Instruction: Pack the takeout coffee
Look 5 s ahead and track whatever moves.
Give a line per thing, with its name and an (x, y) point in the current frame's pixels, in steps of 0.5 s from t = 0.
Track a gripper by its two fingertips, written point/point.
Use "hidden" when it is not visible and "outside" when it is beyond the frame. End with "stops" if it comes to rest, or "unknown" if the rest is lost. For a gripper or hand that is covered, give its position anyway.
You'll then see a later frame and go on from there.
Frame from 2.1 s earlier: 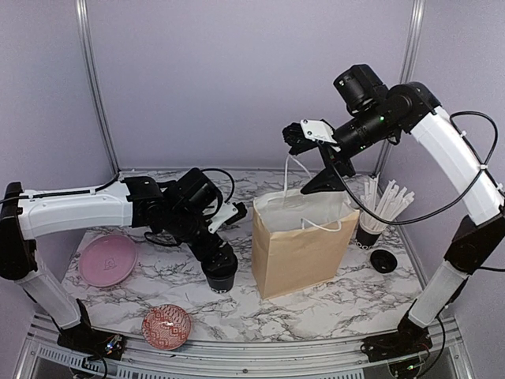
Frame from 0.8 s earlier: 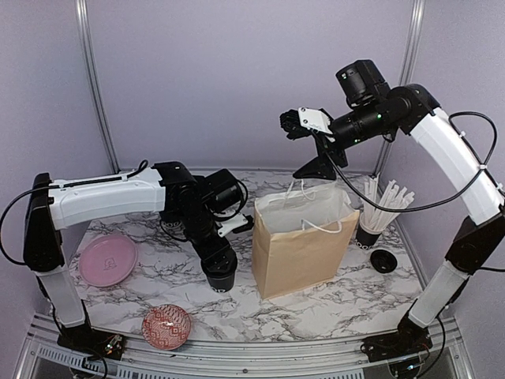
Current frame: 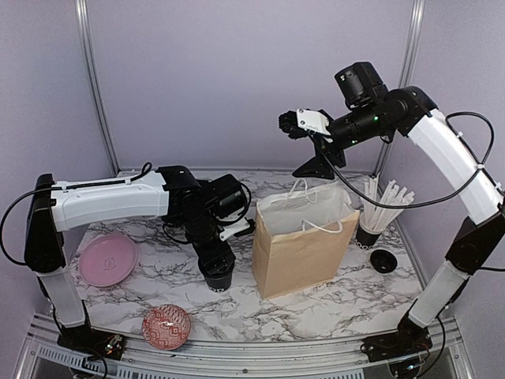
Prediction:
brown paper bag: (301, 240) (301, 240) (301, 240) (301, 240) (301, 240) (301, 240) (301, 240) (300, 240) (297, 240) (290, 238) (285, 235)
black lidded coffee cup: (218, 272) (213, 272) (207, 269) (202, 271) (200, 273) (199, 275) (199, 275) (199, 275) (196, 190) (233, 191) (261, 195)
robot's left gripper: (211, 249)/(225, 271) (207, 249)/(220, 270) (198, 245)/(212, 266) (192, 247)/(207, 268) (190, 250)/(205, 270) (190, 251)/(205, 271) (190, 251)/(205, 272) (190, 251)/(205, 272) (174, 174)/(196, 194) (211, 165)/(227, 188) (237, 168)/(252, 193)
robot's right gripper: (295, 174)/(292, 138) (322, 158)/(321, 122) (322, 197)/(313, 165) (302, 203)/(295, 185) (300, 199)/(295, 187) (313, 192)/(306, 171) (311, 203)/(304, 183) (303, 196)/(302, 191) (299, 196)/(299, 196) (296, 198)/(296, 197) (297, 188)/(297, 187)

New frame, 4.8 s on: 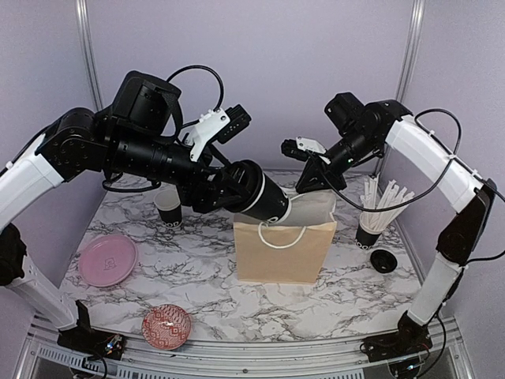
brown paper bag: (285, 236) (284, 234) (284, 234) (284, 239) (284, 253) (283, 269) (283, 274) (283, 278) (281, 281) (275, 283) (270, 283)
black lidded coffee cup: (260, 195) (265, 195) (267, 199) (264, 215) (263, 242) (263, 270) hidden hidden hidden hidden hidden
black lidded coffee cup: hidden hidden hidden hidden (299, 258) (300, 270) (302, 271) (303, 272) (302, 274) (296, 278) (291, 282)
robot's left gripper: (233, 170)/(248, 196) (249, 171)/(265, 198) (252, 180)/(266, 207) (253, 191)/(266, 219) (259, 221)/(268, 253) (265, 252)/(269, 287) (265, 256)/(269, 291) (259, 257)/(260, 291) (257, 261)/(258, 293) (251, 261)/(253, 291) (248, 254)/(253, 284)
robot's right gripper: (299, 192)/(298, 190) (298, 188)/(297, 181) (313, 158)/(314, 147) (298, 187)/(299, 176) (290, 212)/(288, 199) (294, 206)/(296, 194) (286, 224)/(288, 213) (283, 232)/(285, 222) (276, 244)/(277, 234) (270, 251)/(270, 242) (270, 258)/(269, 248)

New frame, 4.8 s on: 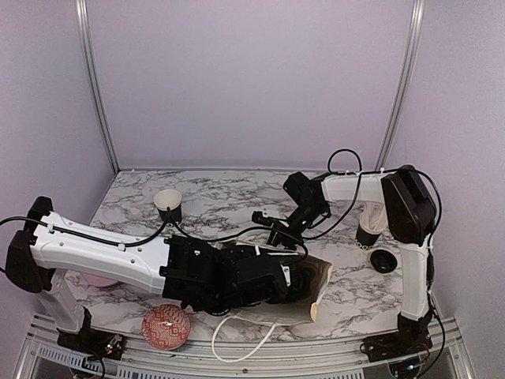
brown paper bag: (270, 283) (269, 283) (267, 286) (261, 296) (260, 298) (260, 298) (267, 287) (280, 287) (285, 283) (284, 280) (280, 280)
black lidded coffee cup: (291, 282) (290, 282) (289, 284) (286, 293) (284, 295) (283, 295) (291, 294) (298, 299) (300, 298) (299, 297) (295, 297)
robot's left gripper: (247, 253)/(252, 284) (249, 255)/(254, 285) (247, 256)/(253, 287) (244, 269)/(247, 299) (242, 271)/(246, 301) (243, 268)/(248, 299) (250, 270)/(256, 300) (256, 280)/(264, 309) (258, 280)/(269, 306) (257, 278)/(270, 303) (254, 274)/(272, 304)
robot's right gripper: (270, 256)/(269, 247) (270, 258)/(268, 248) (267, 259)/(265, 250) (262, 269)/(259, 259) (262, 270)/(258, 260) (266, 265)/(262, 254) (284, 228)/(281, 215) (291, 230)/(287, 217) (302, 233)/(298, 219) (309, 230)/(304, 215) (311, 226)/(307, 211)

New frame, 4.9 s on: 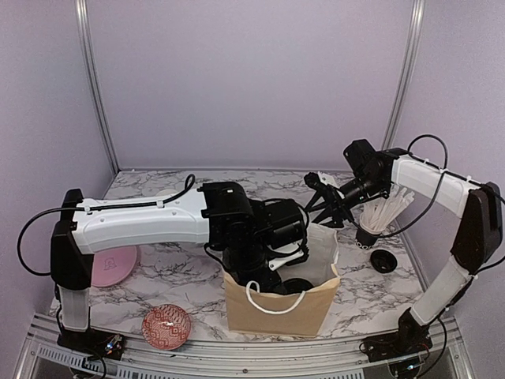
brown paper bag: (281, 280) (276, 279) (271, 278) (271, 275) stops
black lidded coffee cup: (296, 298) (291, 296) (286, 295) stops
robot's left gripper: (255, 275)/(272, 305) (255, 257)/(276, 291) (255, 226)/(279, 259) (254, 213)/(279, 244) (244, 188)/(272, 216) (208, 151)/(243, 179) (193, 158)/(229, 181) (194, 160)/(231, 183) (196, 162)/(232, 185) (197, 164)/(233, 187) (197, 167)/(232, 190)
robot's right gripper: (311, 227)/(307, 211) (312, 223)/(308, 207) (311, 215)/(309, 199) (311, 180)/(311, 166) (319, 199)/(315, 185) (338, 181)/(342, 171) (360, 189)/(364, 184) (363, 196)/(367, 192) (367, 195)/(370, 192) (366, 192)/(373, 186) (366, 194)/(369, 191)

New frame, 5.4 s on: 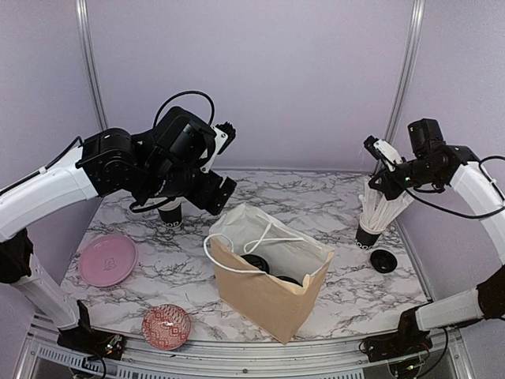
white wrapped straw: (369, 207) (368, 169) (344, 174) (337, 192) hidden hidden hidden hidden hidden hidden hidden
white wrapped straw: (365, 216) (365, 216) (365, 216) (365, 216) (365, 216) (365, 216) (365, 216) (365, 216) (365, 216) (365, 212) (357, 195)
robot's left gripper: (197, 167)/(232, 191) (191, 155)/(228, 179) (174, 145)/(213, 165) (172, 147)/(210, 166) (172, 151)/(210, 171) (171, 160)/(208, 180) (169, 163)/(205, 183) (170, 168)/(205, 189) (168, 168)/(204, 189) (169, 169)/(205, 189) (174, 161)/(210, 182)
robot's right gripper: (370, 185)/(371, 185) (379, 142)/(379, 141) (366, 124)/(366, 124) (372, 129)/(372, 129) (321, 193)/(321, 193) (253, 222)/(247, 209) (326, 165)/(328, 158) (348, 196)/(354, 189) (349, 198)/(354, 192) (352, 196)/(353, 196) (360, 148)/(360, 148)

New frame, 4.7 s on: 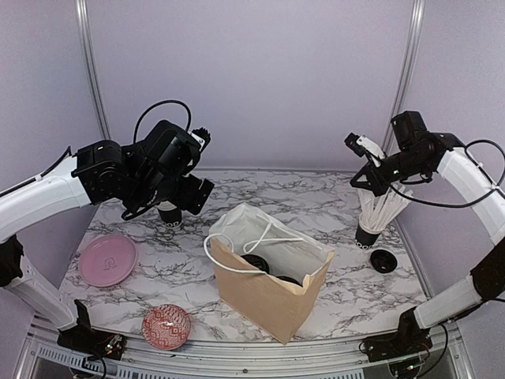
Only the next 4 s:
white wrapped straw: (365, 210) (353, 186) (344, 170) (309, 222) (281, 246) (278, 244) (259, 247) (242, 252) (243, 250)
robot's left gripper: (170, 168)/(206, 189) (174, 157)/(211, 177) (174, 155)/(211, 174) (174, 155)/(211, 175) (172, 159)/(209, 179) (165, 162)/(201, 182) (166, 166)/(202, 186) (167, 167)/(203, 187) (127, 157)/(166, 163)
robot's right gripper: (352, 183)/(352, 183) (363, 130)/(363, 130) (361, 109)/(361, 108) (319, 155)/(319, 155) (258, 207)/(251, 196) (286, 198)/(278, 176) (262, 230)/(257, 220) (246, 235)/(239, 220) (324, 148)/(341, 129)

